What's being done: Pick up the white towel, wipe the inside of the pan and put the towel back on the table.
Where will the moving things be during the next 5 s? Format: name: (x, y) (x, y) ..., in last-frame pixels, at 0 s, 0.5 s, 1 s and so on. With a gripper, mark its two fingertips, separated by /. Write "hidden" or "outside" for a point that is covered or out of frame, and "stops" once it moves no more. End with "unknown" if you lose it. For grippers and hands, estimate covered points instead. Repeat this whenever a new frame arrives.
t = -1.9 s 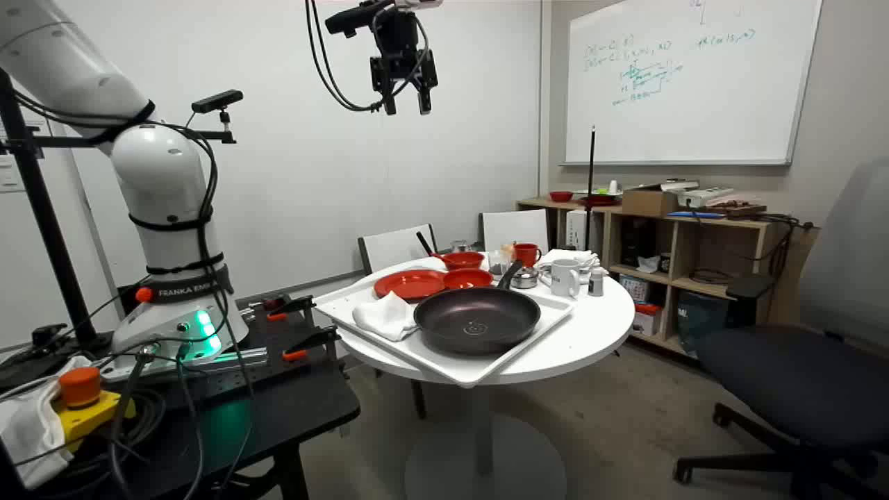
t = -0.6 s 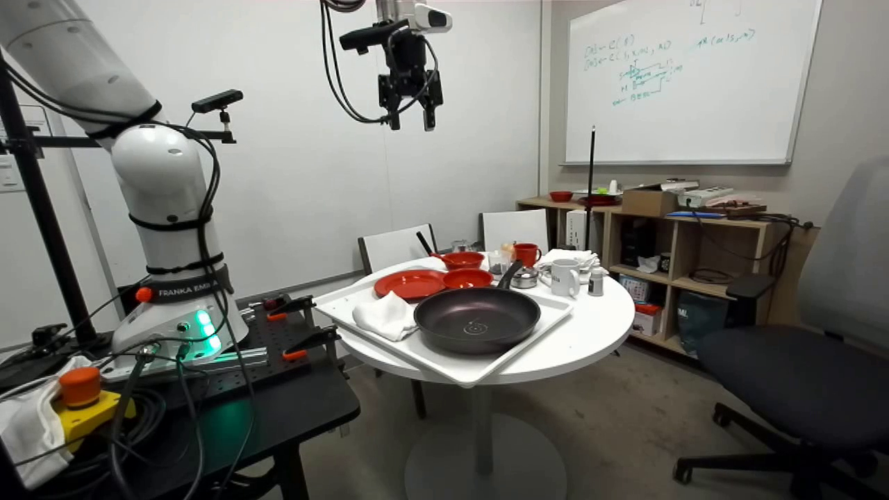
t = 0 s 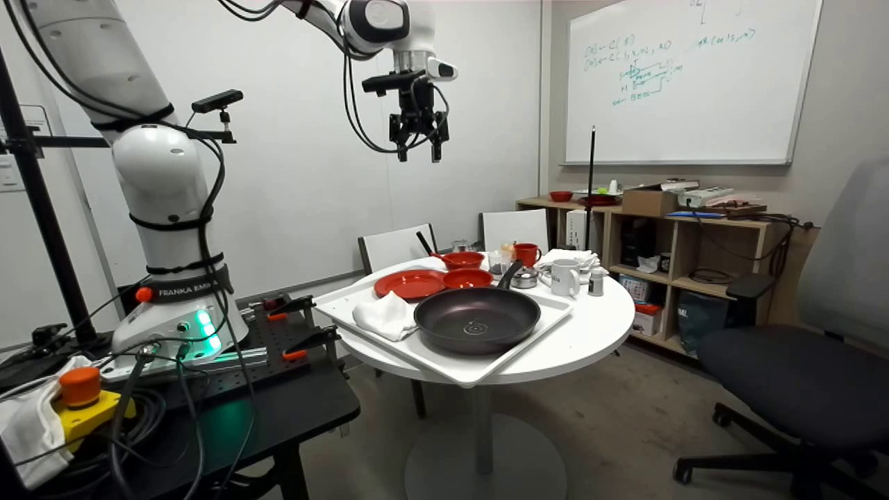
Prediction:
gripper: (436, 163)/(406, 163) (430, 197)/(400, 195) (420, 226)/(391, 223) (414, 241)/(385, 237) (414, 242)/(385, 239) (410, 261)/(380, 256) (398, 285)/(366, 279) (391, 305)/(358, 302) (396, 311)/(363, 308) (401, 320)/(368, 317) (396, 327)/(377, 325)

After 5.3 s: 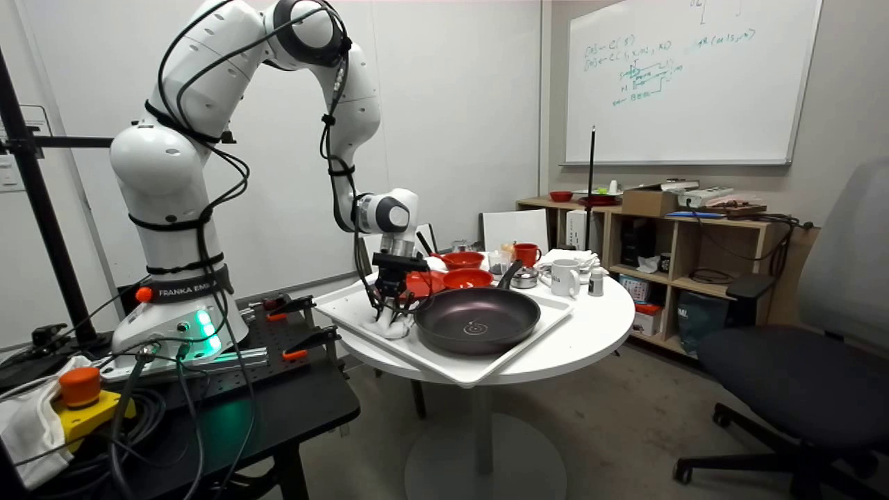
white towel: (386, 321) (381, 316) (384, 291) (407, 263) (435, 259) (458, 271) (469, 296) (473, 312) stops
gripper: (391, 326)/(381, 325) (383, 317)/(376, 317) (382, 291)/(375, 291) (403, 260)/(396, 260) (435, 249)/(428, 248) (451, 274)/(445, 272) (465, 301)/(460, 299) (468, 319)/(462, 316) (468, 327)/(463, 324) stops

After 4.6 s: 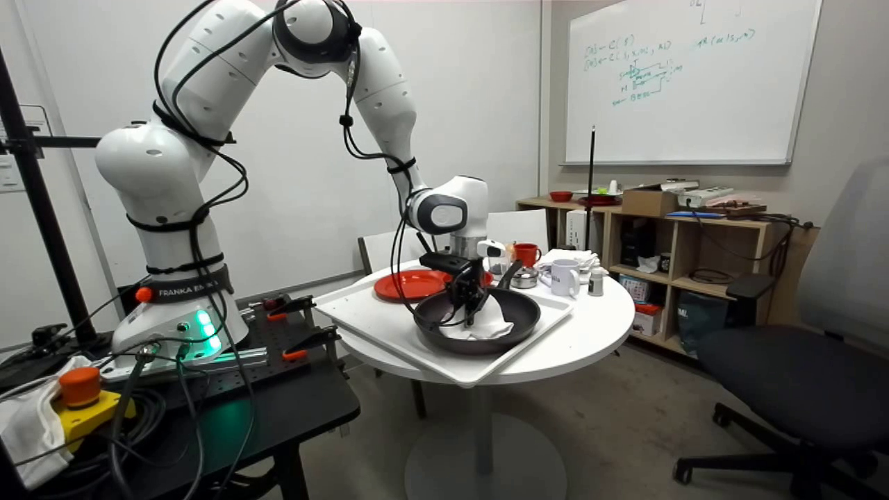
white towel: (475, 318) (475, 318) (484, 320) (488, 320) (481, 316) (452, 310) (435, 316) (445, 326) (461, 326) (469, 325) (478, 323)
black frying pan: (476, 318) (476, 318) (476, 318) (476, 318) (476, 318) (470, 319) (459, 319) stops
gripper: (469, 326)/(462, 323) (467, 326)/(463, 324) (474, 332)/(470, 330) (490, 338)/(486, 335) (474, 325)/(470, 323) (444, 314)/(439, 312) (427, 324)/(423, 322) (431, 343)/(427, 340) (454, 337)/(449, 336) (460, 338)/(455, 337) (471, 341)/(467, 340)

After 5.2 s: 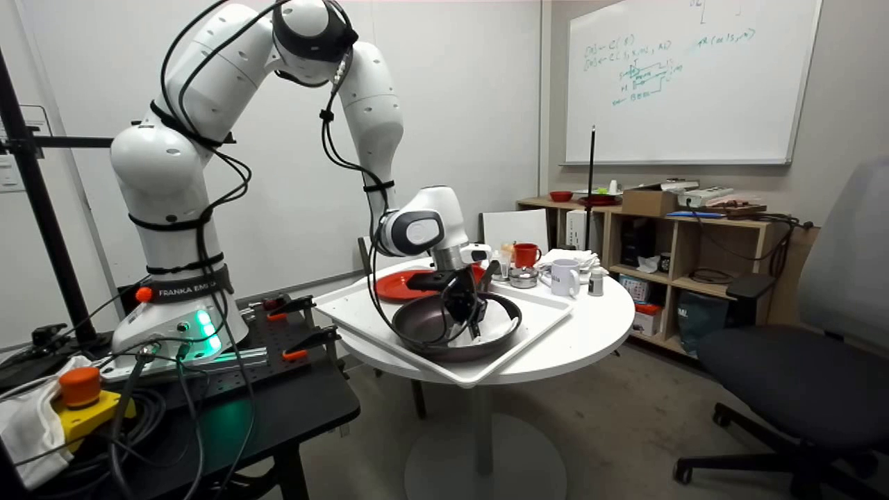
white towel: (482, 322) (490, 312) (469, 300) (440, 304) (428, 290) (405, 279) (381, 288) (369, 304) stops
gripper: (477, 338)/(472, 338) (487, 321)/(482, 320) (465, 310)/(460, 309) (435, 312)/(430, 312) (424, 298)/(418, 297) (398, 280)/(392, 280) (376, 287)/(370, 288) (367, 303)/(362, 303) (370, 313)/(357, 312) (379, 307)/(351, 306) (378, 287)/(348, 286)

